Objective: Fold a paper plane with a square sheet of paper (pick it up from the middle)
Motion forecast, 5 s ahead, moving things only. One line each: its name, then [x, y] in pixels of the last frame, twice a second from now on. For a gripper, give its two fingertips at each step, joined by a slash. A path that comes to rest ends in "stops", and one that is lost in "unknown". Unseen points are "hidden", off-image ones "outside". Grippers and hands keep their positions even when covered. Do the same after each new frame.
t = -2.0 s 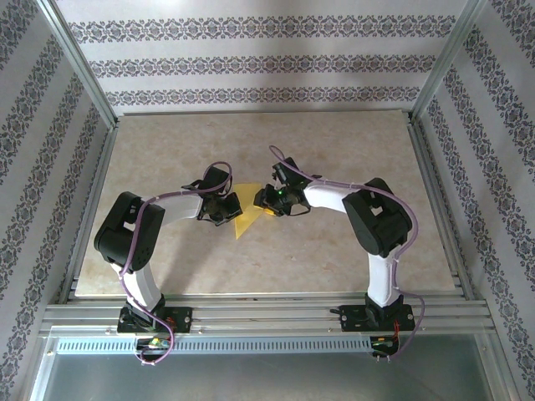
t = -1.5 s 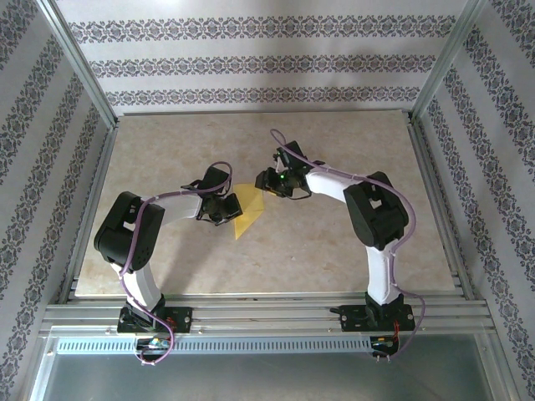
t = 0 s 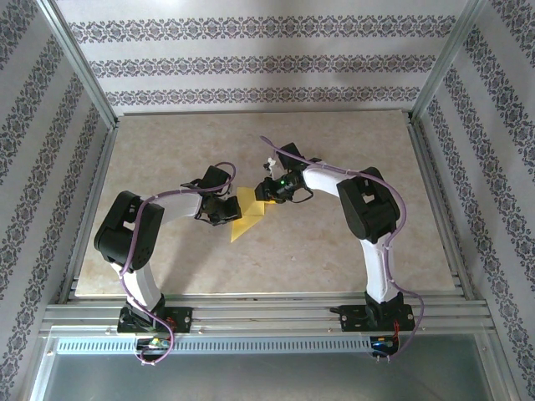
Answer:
yellow folded paper: [247, 211] [247, 211] [247, 211] [250, 209] [259, 204] [263, 206] [264, 206] [265, 206] stops
robot's left gripper: [237, 218]/[238, 218] [237, 218]/[239, 218] [237, 218]/[239, 218] [232, 210]/[241, 208] [239, 210]/[256, 214] [252, 218]/[266, 231] [252, 213]/[265, 225] [255, 211]/[264, 219] [252, 216]/[258, 221] [257, 221]/[258, 222] [257, 221]/[258, 221]
robot's right gripper: [256, 200]/[263, 201] [256, 200]/[258, 201] [259, 200]/[263, 201] [263, 199]/[263, 199] [275, 195]/[275, 195] [277, 196]/[277, 196] [276, 196]/[276, 196] [277, 195]/[277, 195] [277, 196]/[277, 196] [276, 193]/[280, 197] [290, 187]/[300, 197]

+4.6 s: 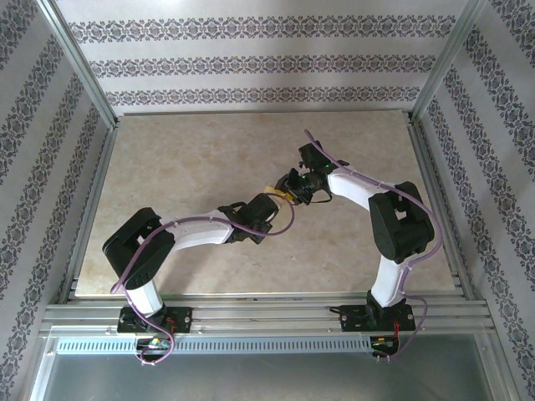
yellow folded paper: [267, 207] [268, 208] [268, 210] [267, 210] [266, 210] [266, 210] [265, 210] [263, 211] [253, 212] [249, 211] [248, 210]
robot's left gripper: [258, 223]/[259, 224] [258, 219]/[259, 220] [267, 221]/[267, 221] [268, 219]/[268, 219] [267, 220]/[268, 220] [267, 221]/[268, 221] [266, 223]/[267, 223] [264, 225]/[268, 224] [255, 219]/[266, 218] [247, 212]/[255, 212] [239, 215]/[241, 215]
robot's right gripper: [278, 192]/[284, 198] [291, 190]/[302, 199] [287, 195]/[300, 203] [275, 203]/[293, 210] [272, 204]/[290, 211] [272, 205]/[291, 213] [270, 206]/[291, 213] [270, 205]/[292, 214] [270, 204]/[292, 214] [271, 203]/[293, 213] [272, 199]/[291, 206]

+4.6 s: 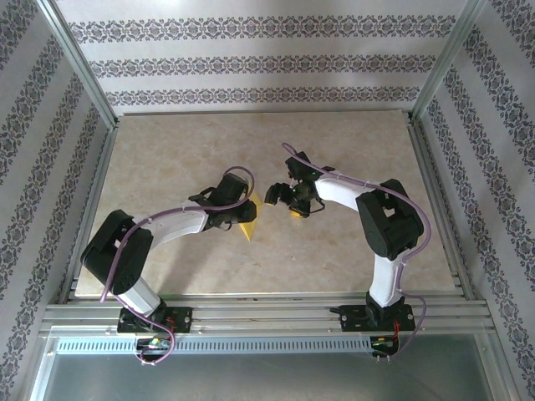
yellow folded paper: [248, 211] [248, 210] [248, 209] [248, 207] [249, 205] [251, 202] [256, 201] [268, 202] [280, 203] stops
robot's left gripper: [246, 212]/[253, 212] [238, 217]/[240, 217] [238, 220]/[238, 220] [238, 220]/[238, 220] [238, 220]/[238, 220] [237, 220]/[239, 220] [242, 201]/[253, 201] [265, 209]/[278, 219] [274, 218]/[282, 232] [273, 215]/[278, 224] [274, 219]/[277, 224]
robot's right gripper: [271, 203]/[292, 212] [270, 196]/[289, 203] [258, 198]/[270, 202] [251, 201]/[261, 205] [248, 206]/[257, 209] [250, 208]/[250, 208] [271, 200]/[272, 200] [290, 209]/[290, 209] [289, 209]/[289, 209] [287, 210]/[287, 210] [289, 207]/[292, 213]

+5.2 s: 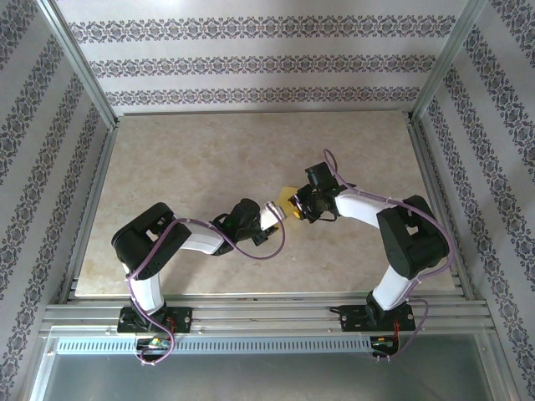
robot's left gripper: [273, 219]/[276, 225] [272, 214]/[280, 228] [279, 212]/[288, 226] [276, 214]/[282, 223] [276, 217]/[280, 222] [274, 221]/[278, 224] [273, 218]/[276, 219] stops
robot's right gripper: [291, 205]/[294, 211] [294, 210]/[294, 211] [294, 210]/[294, 211] [293, 208]/[294, 209] [291, 205]/[297, 216] [298, 192]/[310, 207] [296, 196]/[309, 207] [287, 206]/[304, 216] [279, 205]/[301, 214] [278, 206]/[301, 215] [279, 191]/[298, 195]

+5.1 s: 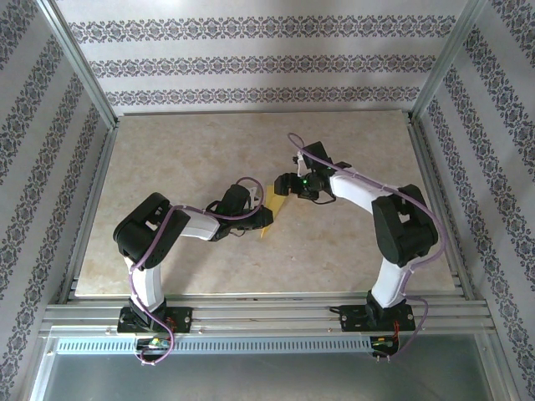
robot's right gripper: [278, 191]/[296, 194] [275, 199]/[295, 200] stops

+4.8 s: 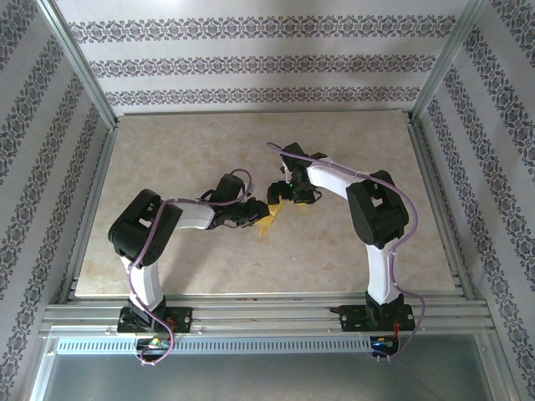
robot's right gripper: [275, 203]/[299, 204] [275, 204]/[299, 204] [275, 203]/[299, 203] [275, 203]/[299, 203] [281, 192]/[304, 196] [271, 191]/[282, 193] [267, 200]/[275, 202] [267, 204]/[275, 206] [265, 203]/[272, 205] [262, 202]/[270, 204] [260, 203]/[269, 205]

